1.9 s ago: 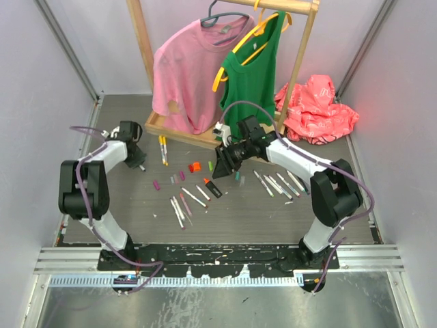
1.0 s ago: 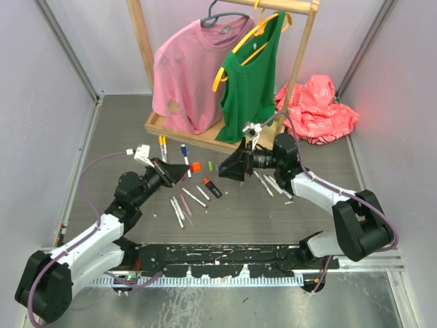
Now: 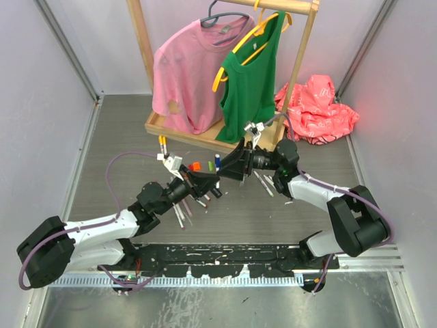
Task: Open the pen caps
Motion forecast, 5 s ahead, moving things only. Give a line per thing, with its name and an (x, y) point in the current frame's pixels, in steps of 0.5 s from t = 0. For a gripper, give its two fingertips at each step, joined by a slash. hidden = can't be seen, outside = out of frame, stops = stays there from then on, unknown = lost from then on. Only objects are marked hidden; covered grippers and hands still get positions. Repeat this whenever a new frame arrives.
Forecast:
white marker with blue tip: (218, 175) (219, 174) (220, 174) (221, 177) (221, 180) (221, 181) (221, 181) (218, 176) (202, 167) (191, 165) (204, 192)
blue pen cap: (217, 160) (218, 159) (217, 159) (215, 163) (215, 165) (214, 166) (214, 167) (211, 162) (192, 154) (179, 155) (116, 118)
robot's left gripper: (218, 175)/(218, 176) (220, 174)/(221, 175) (217, 173)/(223, 179) (196, 162)/(207, 169) (206, 162)/(214, 164) (213, 164)/(218, 164) (217, 164)/(218, 164) (213, 159)/(214, 159) (193, 149)/(194, 149) (177, 150)/(178, 150) (110, 113)/(110, 112)
robot's right gripper: (216, 172)/(217, 164) (215, 171)/(215, 168) (215, 171)/(215, 170) (214, 173)/(214, 172) (214, 176)/(215, 175) (214, 177)/(214, 176) (214, 177)/(214, 176) (213, 180)/(213, 178) (198, 172)/(199, 170) (187, 171)/(187, 170) (200, 197)/(200, 197)

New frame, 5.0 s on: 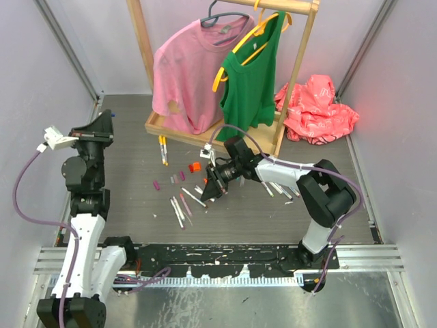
white marker with blue tip: (206, 194) (222, 199) (245, 213) (251, 218) (251, 220) (251, 219) (252, 216) stops
blue pen cap: (110, 115) (143, 141) hidden hidden hidden (206, 208) (206, 208) (207, 209) (210, 209) hidden hidden
robot's left gripper: (108, 112)/(108, 110) (137, 132)/(138, 131) (192, 182)/(193, 181) (199, 194)/(200, 193) (202, 201)/(203, 200) (205, 204)/(206, 203) (205, 204)/(206, 203) (205, 206)/(206, 205) (209, 206)/(210, 205) (220, 205)/(221, 204) (228, 210)/(230, 209)
robot's right gripper: (201, 199)/(201, 199) (217, 200)/(217, 199) (250, 218)/(250, 216) (252, 221)/(252, 216) (251, 222)/(252, 215) (251, 221)/(252, 214) (252, 216)/(252, 215) (251, 220)/(253, 214) (252, 218)/(255, 210) (259, 202)/(264, 193) (271, 188)/(278, 180)

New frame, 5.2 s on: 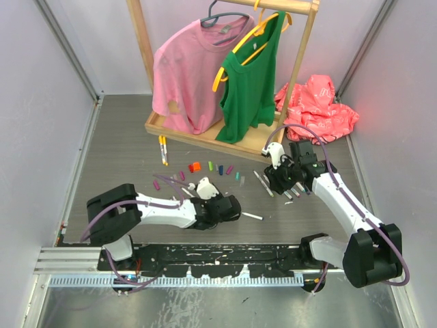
white marker with yellow tip: (163, 152) (163, 152) (163, 152) (163, 152) (163, 152) (163, 152) (163, 152) (162, 153) (158, 153) (160, 154) (177, 160)
yellow pen cap: (160, 140) (160, 140) (160, 140) (160, 140) (160, 140) hidden hidden hidden hidden hidden (174, 142)
robot's left gripper: (230, 208)/(232, 207) (227, 209)/(236, 204) (201, 187)/(219, 183) (156, 164)/(168, 157) (156, 156)/(161, 154) (157, 156)/(162, 154) (158, 155)/(163, 153) (160, 156)/(165, 154) (157, 157)/(159, 156) (153, 156)/(153, 155) (178, 164)/(179, 164)
robot's right gripper: (271, 188)/(278, 180) (271, 188)/(279, 180) (270, 188)/(277, 180) (269, 190)/(276, 182) (269, 191)/(276, 182) (269, 191)/(276, 182) (269, 191)/(275, 183) (269, 191)/(275, 183) (268, 191)/(275, 183) (263, 185)/(270, 173) (244, 185)/(250, 168)

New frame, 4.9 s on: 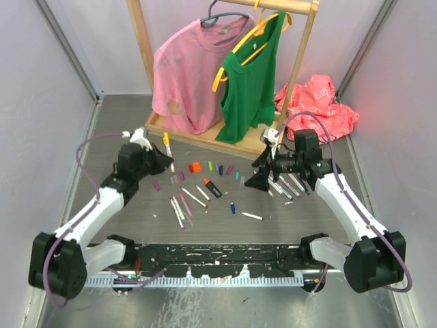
white marker with yellow tip: (170, 156) (206, 171) (228, 176) (241, 179) (243, 179) (246, 177) (247, 178) (248, 179) (248, 179) (249, 181) (251, 183)
yellow pen cap: (166, 138) (203, 151) (225, 157) (239, 159) (239, 159) (240, 160) (240, 162) hidden hidden hidden hidden
robot's left gripper: (171, 160)/(172, 159) (209, 174)/(209, 174) (234, 180)/(234, 180) (242, 182)/(243, 182) (242, 181)/(246, 183) (220, 168)/(233, 174) (225, 159)/(239, 159) (237, 162)/(249, 161) (241, 161)/(247, 161) (242, 160)/(243, 160) (184, 110)/(185, 109)
robot's right gripper: (245, 183)/(252, 165) (241, 176)/(246, 164) (241, 175)/(243, 164) (239, 176)/(241, 170) (238, 176)/(238, 175) (240, 175)/(241, 174) (243, 178)/(244, 177) (243, 179)/(244, 177) (243, 179)/(244, 177) (243, 179)/(244, 178) (240, 183)/(240, 182)

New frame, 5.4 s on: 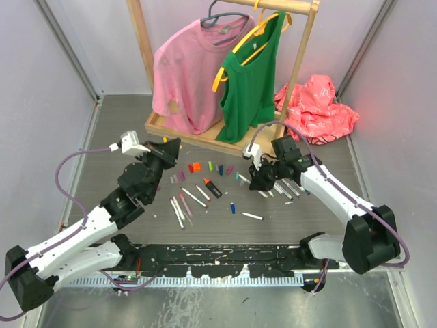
white marker with yellow tip: (253, 186) (260, 198) (260, 205) stops
yellow pen cap: (178, 145) (194, 169) (201, 178) (202, 181) (203, 182) (211, 186) (223, 194) (229, 193) (234, 192) stops
robot's left gripper: (177, 140)/(178, 139) (203, 167)/(204, 167) (202, 174)/(203, 174) (202, 175)/(203, 175) (202, 177)/(203, 176) (206, 182)/(207, 182) (223, 189)/(225, 189) (233, 189)/(235, 189) (233, 192)/(237, 190) (233, 191)/(238, 189) (228, 179)/(236, 177)
robot's right gripper: (250, 187)/(251, 185) (258, 208)/(259, 206) (258, 209)/(259, 207) (258, 210)/(259, 206) (258, 210)/(260, 205) (257, 206)/(259, 200) (264, 191)/(269, 184) (267, 187)/(272, 180) stops

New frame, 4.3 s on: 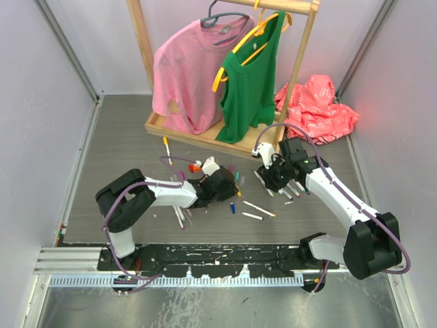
white marker with yellow cap: (168, 151) (168, 151) (168, 151) (168, 151) (167, 151) (163, 154) (164, 156) (181, 157) (214, 169) (231, 173) (236, 172)
robot's left gripper: (233, 191)/(237, 189) (233, 184)/(239, 182) (189, 169)/(210, 168) (159, 163)/(179, 159) (162, 154)/(172, 152) (165, 154)/(166, 154) (161, 164)/(162, 164) (183, 161)/(184, 161) (218, 173)/(219, 174) (231, 176)/(232, 176) (238, 175)/(238, 176)
robot's right gripper: (267, 186)/(272, 179) (267, 186)/(272, 180) (267, 187)/(272, 180) (266, 187)/(272, 180) (266, 187)/(272, 180) (266, 187)/(272, 180) (263, 189)/(268, 182) (250, 183)/(256, 170) (239, 185)/(241, 170) (235, 189)/(235, 176) (233, 187)/(233, 181)

